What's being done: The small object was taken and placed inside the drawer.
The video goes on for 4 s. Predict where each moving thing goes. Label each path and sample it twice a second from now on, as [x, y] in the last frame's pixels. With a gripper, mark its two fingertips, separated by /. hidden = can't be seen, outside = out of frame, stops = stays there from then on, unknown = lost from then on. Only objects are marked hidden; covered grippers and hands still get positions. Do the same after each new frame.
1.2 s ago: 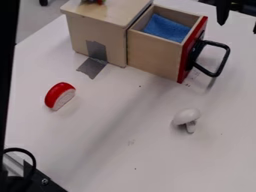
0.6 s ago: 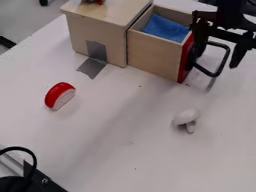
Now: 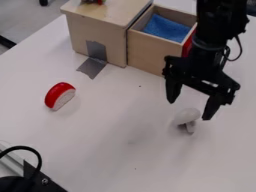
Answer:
white toy mushroom: [187, 119] [187, 119] [188, 119] [188, 115] [195, 93] [197, 67] [187, 54] [178, 41] [172, 33]
black robot gripper: [171, 103]/[205, 119] [168, 118]/[200, 134] [172, 117]/[199, 131] [176, 111]/[197, 122] [186, 88]/[202, 96] [183, 58]/[203, 66] [169, 39]/[193, 47] [155, 20]/[183, 27] [146, 8]/[177, 16]

